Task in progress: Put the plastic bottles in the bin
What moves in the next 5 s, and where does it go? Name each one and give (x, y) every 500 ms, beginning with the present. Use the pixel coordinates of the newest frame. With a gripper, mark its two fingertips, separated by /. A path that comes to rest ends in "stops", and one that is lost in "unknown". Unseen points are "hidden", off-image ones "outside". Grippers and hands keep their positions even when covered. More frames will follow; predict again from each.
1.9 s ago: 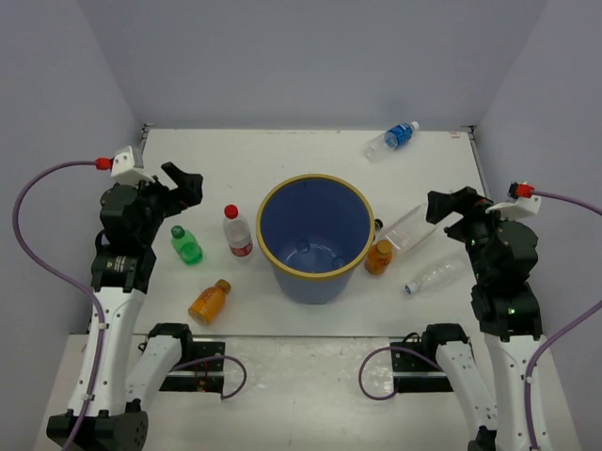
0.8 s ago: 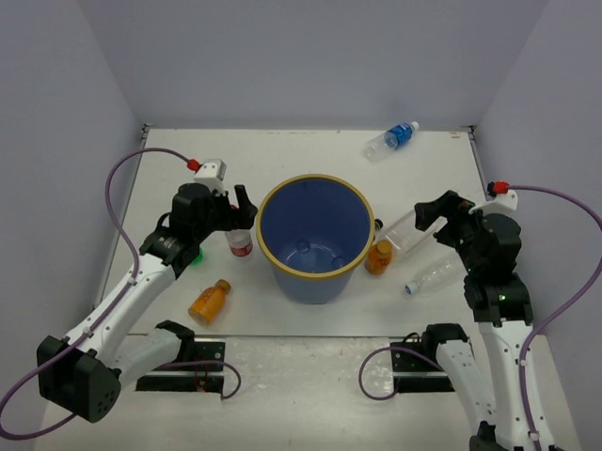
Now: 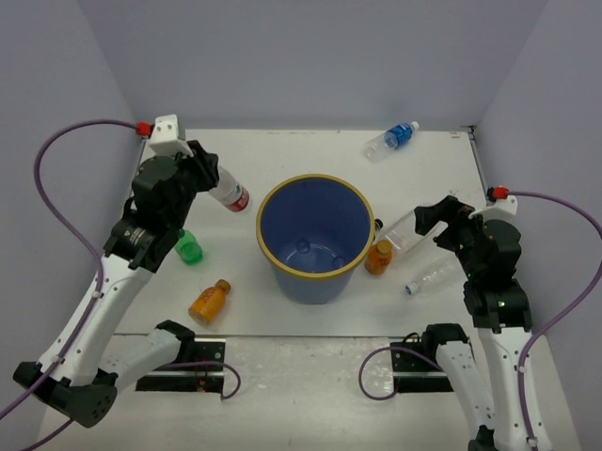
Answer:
clear bottle with red cap and label: (224, 186) (269, 177) (294, 214) (312, 262) (320, 260) (321, 259) stops
orange juice bottle: (379, 257) (379, 257) (379, 257) (379, 257) (379, 257) (379, 257) (385, 248) (399, 225) (372, 186) (317, 240) (310, 269)
robot's left gripper: (204, 157)/(216, 156) (249, 116)/(259, 123) (297, 176)/(307, 193) (298, 166)/(314, 195) (223, 146)/(260, 148) (187, 202)/(220, 191) (185, 207)/(217, 194) (185, 208)/(217, 195) (178, 218)/(210, 203) (167, 234)/(198, 214) (163, 239)/(193, 217)
robot's right gripper: (418, 208)/(449, 219) (416, 212)/(446, 223) (402, 219)/(431, 229) (396, 227)/(424, 236) (376, 240)/(407, 247) (371, 245)/(398, 251) (378, 245)/(391, 249) (404, 214)/(419, 219) (393, 169)/(408, 165) (330, 221)/(349, 206) (342, 203)/(373, 190)

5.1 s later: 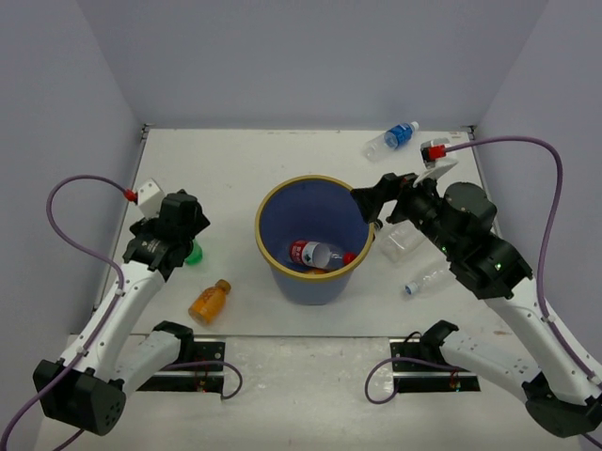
green bottle: (186, 245) (186, 245) (186, 241) (191, 211) (239, 177) (306, 226) (299, 261) stops
clear unlabelled bottle: (438, 274) (438, 274) (438, 274) (438, 274) (438, 274) (438, 274) (438, 274) (438, 273) (438, 270) (456, 247) (406, 186)
robot's left gripper: (163, 239)/(193, 217) (165, 238)/(191, 219) (173, 231)/(182, 225) (168, 190)/(178, 183) (233, 136)/(241, 143) (304, 192)/(308, 201) (299, 179)/(315, 206) (262, 121)/(296, 139) (201, 179)/(237, 171) (183, 220)/(214, 202) (193, 235)/(224, 220)
robot's right gripper: (354, 189)/(388, 181) (401, 191)/(436, 200) (409, 208)/(442, 223) (414, 216)/(446, 234) (416, 232)/(445, 252) (419, 247)/(444, 271) (421, 256)/(443, 282) (419, 258)/(439, 285) (417, 262)/(430, 279) (431, 254)/(443, 272) (394, 199)/(411, 193)

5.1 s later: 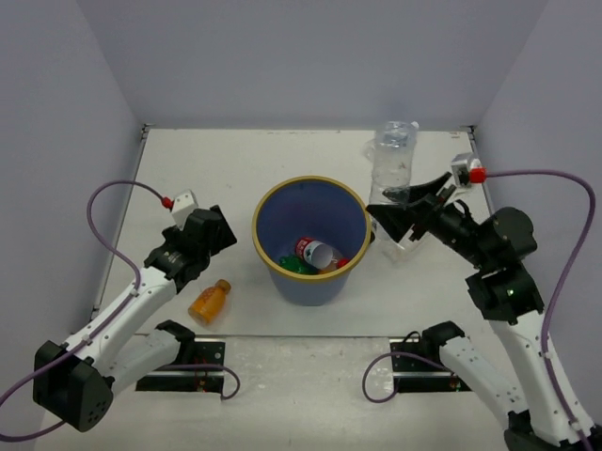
clear unlabelled bottle: (392, 173) (307, 194) (291, 240) stops
orange juice bottle: (209, 303) (209, 303) (209, 303) (215, 305) (223, 307) (233, 295) (230, 269) (243, 231) (283, 175) (306, 220) (315, 239)
robot's left gripper: (194, 246)/(225, 231) (201, 269)/(231, 256) (202, 277)/(233, 265) (204, 281)/(235, 269) (218, 294)/(249, 285) (240, 299)/(254, 296) (226, 276)/(239, 272) (208, 193)/(222, 188) (276, 132)/(289, 136) (300, 164)/(327, 178) (258, 134)/(295, 141)
robot's right gripper: (369, 203)/(383, 190) (302, 225)/(314, 211) (304, 229)/(326, 211) (353, 163)/(386, 157) (401, 174)/(431, 186) (404, 182)/(433, 195) (402, 196)/(430, 210) (412, 205)/(439, 224) (409, 213)/(436, 232) (412, 218)/(438, 239) (414, 218)/(439, 239)

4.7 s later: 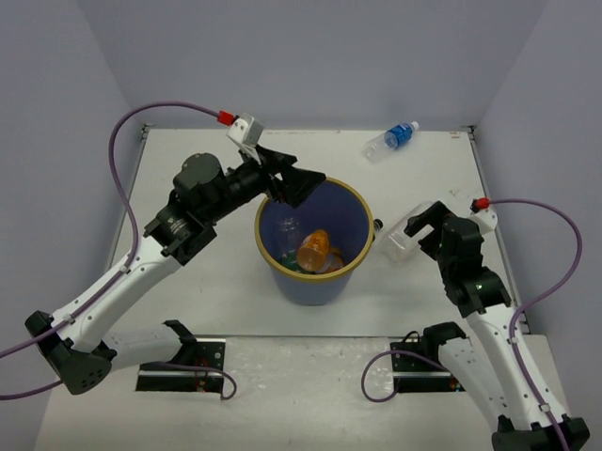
orange juice bottle: (313, 250) (317, 230) stops
large clear bottle with white cap: (412, 230) (412, 230) (412, 230) (414, 231) (420, 222) (436, 184) (359, 180) (309, 215) (294, 233) stops
robot's left gripper: (297, 158)/(324, 174) (211, 137)/(252, 131) (169, 200)/(203, 184) (155, 214)/(187, 194) (158, 214)/(191, 195) (159, 214)/(192, 195) (165, 212)/(197, 194) (166, 212)/(199, 194) (169, 212)/(202, 195) (172, 211)/(205, 195) (175, 210)/(208, 194)
robot's right gripper: (412, 219)/(438, 239) (412, 219)/(438, 240) (412, 226)/(439, 246) (401, 221)/(427, 240) (401, 232)/(422, 248) (413, 198)/(436, 213) (348, 190)/(368, 174) (306, 217)/(327, 194) (319, 192)/(348, 174) (388, 155)/(421, 165) (389, 189)/(416, 207)

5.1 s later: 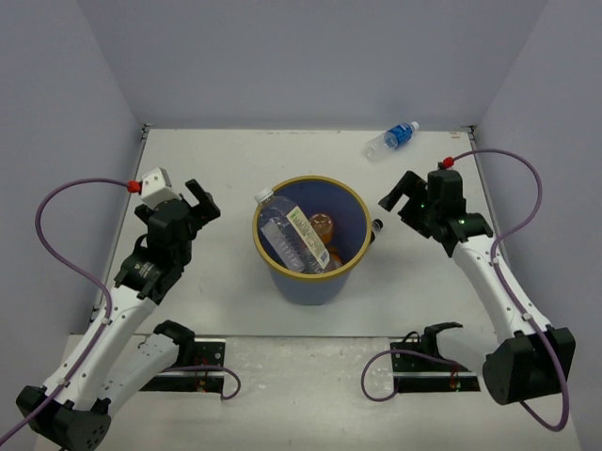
small clear bottle with black cap: (369, 237) (369, 237) (369, 237) (388, 209) (393, 178) (339, 202) (332, 240) stops
robot's left gripper: (175, 210)/(208, 194) (176, 210)/(209, 195) (176, 210)/(210, 195) (177, 210)/(210, 195) (181, 208)/(214, 194) (187, 207)/(220, 195) (188, 207)/(221, 195) (192, 204)/(225, 192) (189, 200)/(217, 187) (195, 196)/(221, 185) (198, 193)/(223, 183)
robot's right gripper: (382, 202)/(408, 220) (365, 218)/(388, 237) (353, 229)/(369, 241) (373, 213)/(390, 224) (378, 176)/(396, 174) (324, 213)/(338, 199) (317, 222)/(340, 199) (327, 195)/(357, 177) (386, 137)/(419, 142) (394, 119)/(422, 134) (391, 117)/(414, 135)

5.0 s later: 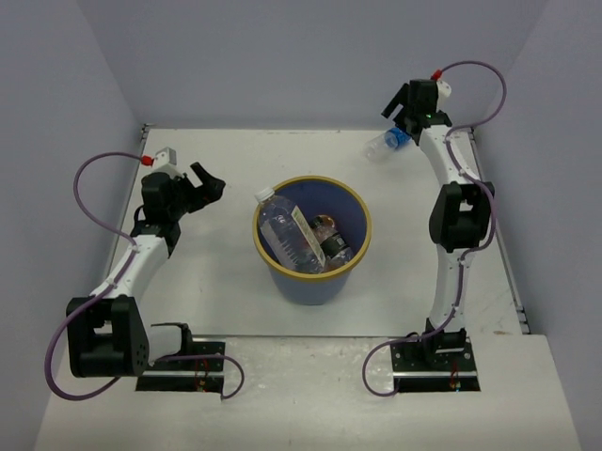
clear bottle with blue label: (390, 141) (390, 142) (384, 137) (396, 117) (397, 111) (348, 157) (326, 194) (321, 219) (325, 225) stops
robot's left gripper: (198, 193)/(223, 183) (198, 192)/(223, 182) (199, 194)/(224, 184) (196, 195)/(222, 184) (197, 198)/(223, 189) (200, 204)/(225, 196) (200, 206)/(226, 198) (200, 206)/(225, 198) (200, 208)/(225, 200) stops
robot's right gripper: (390, 114)/(414, 132) (383, 132)/(399, 153) (377, 130)/(382, 146) (378, 132)/(383, 141) (397, 96)/(405, 102) (348, 151)/(361, 146) (326, 205)/(344, 197) (325, 210)/(357, 194) (377, 181)/(412, 181) (400, 224)/(428, 238) (401, 229)/(427, 242)

